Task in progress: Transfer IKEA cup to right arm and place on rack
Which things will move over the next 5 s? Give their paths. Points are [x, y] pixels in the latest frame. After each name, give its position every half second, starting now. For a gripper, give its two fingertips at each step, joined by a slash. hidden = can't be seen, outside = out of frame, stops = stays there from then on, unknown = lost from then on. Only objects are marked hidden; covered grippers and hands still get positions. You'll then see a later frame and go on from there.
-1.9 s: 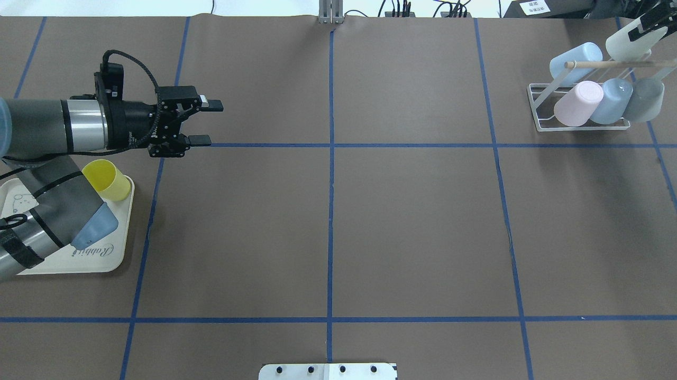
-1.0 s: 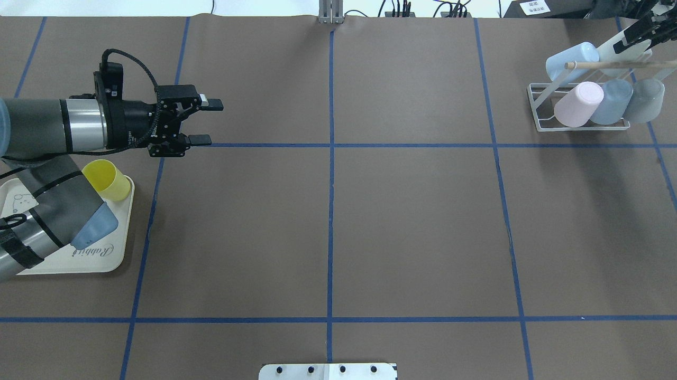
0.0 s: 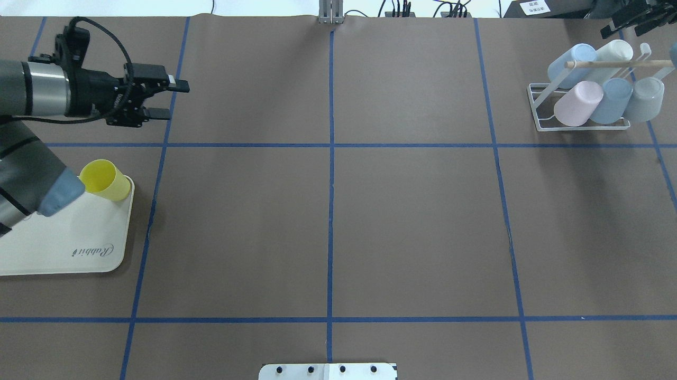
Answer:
yellow cup: [106, 179] [106, 179] [106, 179] [106, 179] [106, 180] [105, 182] [97, 182] [125, 153] [190, 127] [218, 113] [246, 98]
robot's left gripper: [167, 112]/[184, 88] [76, 87]/[103, 75] [51, 129]/[82, 125] [61, 163]/[92, 160] [70, 186]/[104, 185] [72, 192]/[95, 191] [84, 187]/[85, 187] [101, 153]/[102, 153] [186, 143]/[187, 142] [232, 137]/[233, 136] [239, 118]/[239, 117]
robot's right gripper: [602, 35]/[633, 33] [599, 30]/[630, 27] [597, 30]/[629, 27] [598, 33]/[629, 30] [597, 33]/[628, 30] [595, 35]/[626, 32] [591, 37]/[622, 34] [568, 38]/[599, 38] [497, 41]/[531, 50] [415, 33]/[448, 55] [348, 42]/[371, 81]

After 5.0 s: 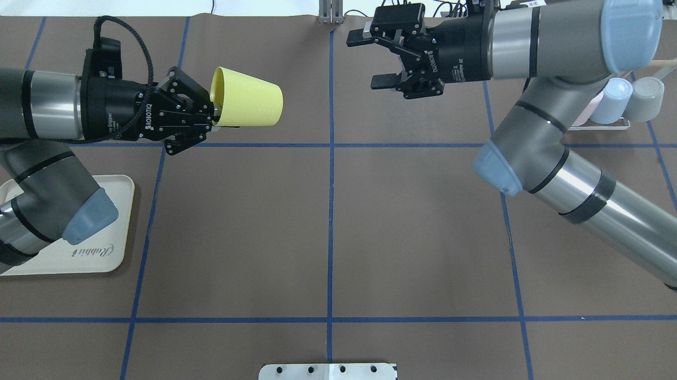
yellow cup: [246, 98] [246, 92] [247, 88] [251, 89] [254, 90] [255, 91] [254, 91] [268, 89] [290, 85] [346, 66] [474, 19]
robot's left gripper: [239, 118]/[239, 117] [239, 110]/[239, 109] [253, 118]/[253, 117] [258, 124]/[258, 122] [260, 118]/[259, 116] [260, 118]/[260, 116] [260, 121]/[259, 117] [259, 137]/[250, 101] [233, 149]/[215, 87] [194, 128]/[171, 68] [180, 118]/[170, 74]
robot's right gripper: [347, 42]/[369, 81] [298, 56]/[311, 104] [275, 54]/[288, 105] [270, 53]/[281, 105] [266, 57]/[277, 107] [264, 59]/[274, 108] [261, 62]/[269, 101] [263, 59]/[271, 99] [277, 61]/[283, 101] [349, 43]/[350, 79] outside/[480, 24]

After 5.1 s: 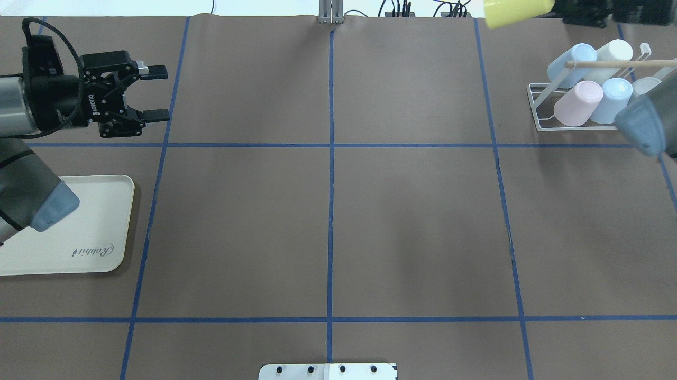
yellow cup: [516, 5] [591, 1] [651, 11] [663, 15] [662, 16] [660, 19] [656, 27] [655, 34] [654, 40] [654, 47] [649, 53]
robot's left gripper: [168, 112]/[165, 73] [86, 71]/[102, 46] outside/[17, 29] outside outside outside outside outside stops
robot's right gripper: outside/[528, 3] outside outside outside outside [659, 6]/outside [652, 17]/outside [649, 22]/[675, 17] [648, 27]/[674, 22] [646, 36]/[672, 30] [645, 42]/[673, 36]

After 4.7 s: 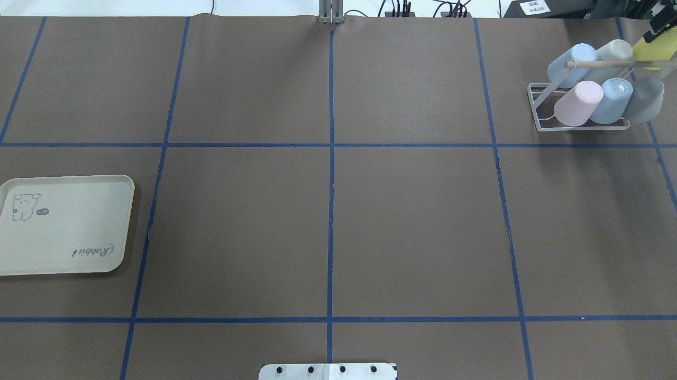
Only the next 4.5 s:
yellow cup: [654, 50] [644, 56] stops
robot's right gripper: [646, 40]/[672, 34] [643, 42]/[675, 35] [640, 34]/[676, 26] outside outside outside outside outside stops

